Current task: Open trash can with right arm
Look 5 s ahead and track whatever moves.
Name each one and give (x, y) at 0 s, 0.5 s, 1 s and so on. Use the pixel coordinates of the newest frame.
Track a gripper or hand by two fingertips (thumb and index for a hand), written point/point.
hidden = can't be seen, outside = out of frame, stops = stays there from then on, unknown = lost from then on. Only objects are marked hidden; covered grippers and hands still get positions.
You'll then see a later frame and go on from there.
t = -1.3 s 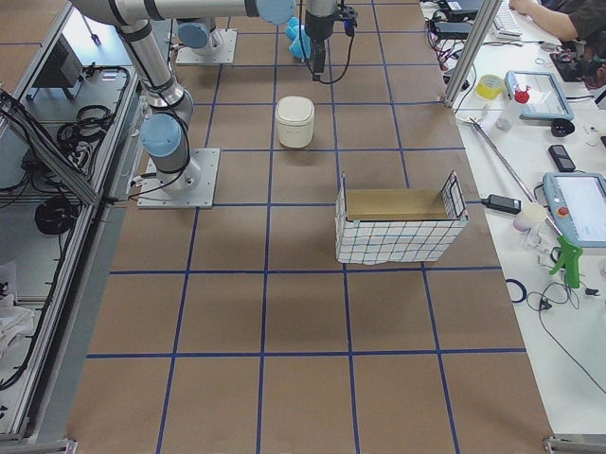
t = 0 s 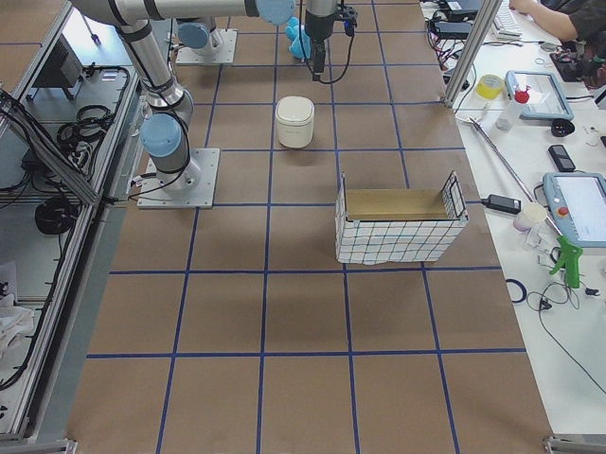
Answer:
robot gripper: (315, 80)/(318, 80) (312, 79)/(315, 79) (308, 78)/(311, 78) (304, 78)/(308, 78) (298, 83)/(302, 83) (302, 96)/(305, 96) (300, 104)/(303, 104) (295, 108)/(298, 109) (290, 110)/(293, 111) (290, 97)/(293, 98) (290, 83)/(293, 84)

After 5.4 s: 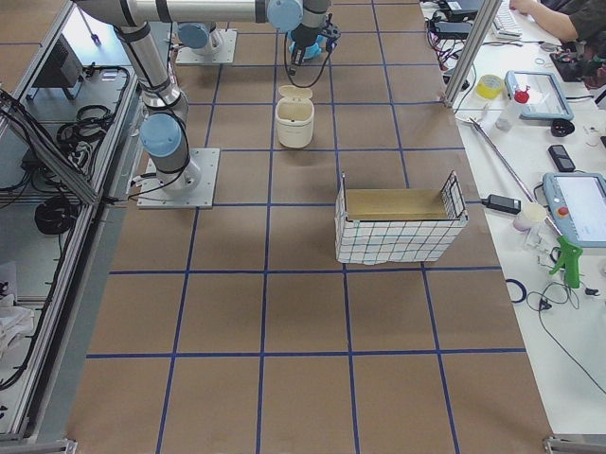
robot gripper: (291, 74)/(294, 75) (310, 73)/(314, 74) (324, 74)/(328, 74) stops
human hand: (514, 3)/(508, 4) (514, 3)/(508, 4) (514, 3)/(508, 4) outside outside outside (502, 11)/(495, 14) (503, 13)/(496, 19) (505, 16)/(498, 26) (508, 16)/(499, 28) (514, 8)/(501, 17)

